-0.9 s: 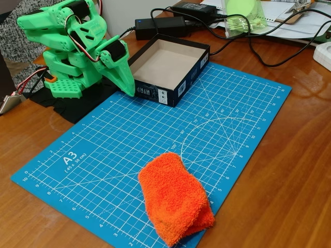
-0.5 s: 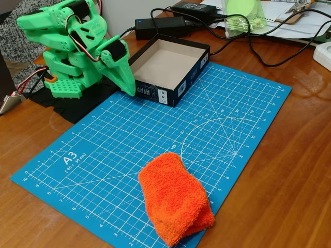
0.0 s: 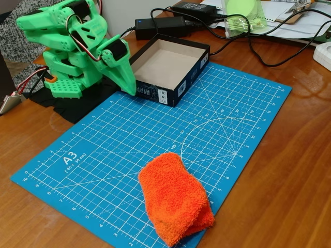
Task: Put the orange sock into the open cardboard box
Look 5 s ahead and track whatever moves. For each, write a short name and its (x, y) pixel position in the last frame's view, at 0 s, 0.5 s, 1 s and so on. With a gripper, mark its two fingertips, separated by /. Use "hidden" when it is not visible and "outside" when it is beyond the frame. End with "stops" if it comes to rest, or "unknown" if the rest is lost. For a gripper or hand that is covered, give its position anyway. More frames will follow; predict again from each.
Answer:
orange sock: (175, 198) (175, 198) (178, 200) (190, 206) (197, 211) (197, 210) (186, 189) (175, 126) (163, 62) (164, 57) (167, 70)
gripper: (135, 93)/(135, 93) (144, 90)/(144, 89) (127, 178)/(152, 169) (141, 203)/(169, 196) (168, 178)/(205, 165) (174, 219)/(198, 214) (188, 171)/(189, 171) (195, 14)/(196, 13) (157, 29)/(157, 28) (154, 32)/(157, 29) (156, 29)/(166, 19)

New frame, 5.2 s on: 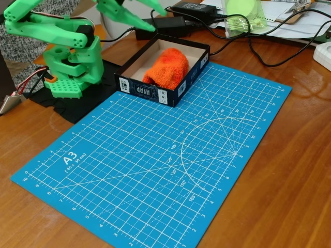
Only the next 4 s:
gripper: (156, 30)/(165, 19) (142, 69)/(142, 68) (137, 94)/(137, 94) (137, 94)/(137, 94) (136, 95)/(136, 95) (136, 95)/(136, 95) (136, 95)/(136, 95) (136, 96)/(139, 94) unknown

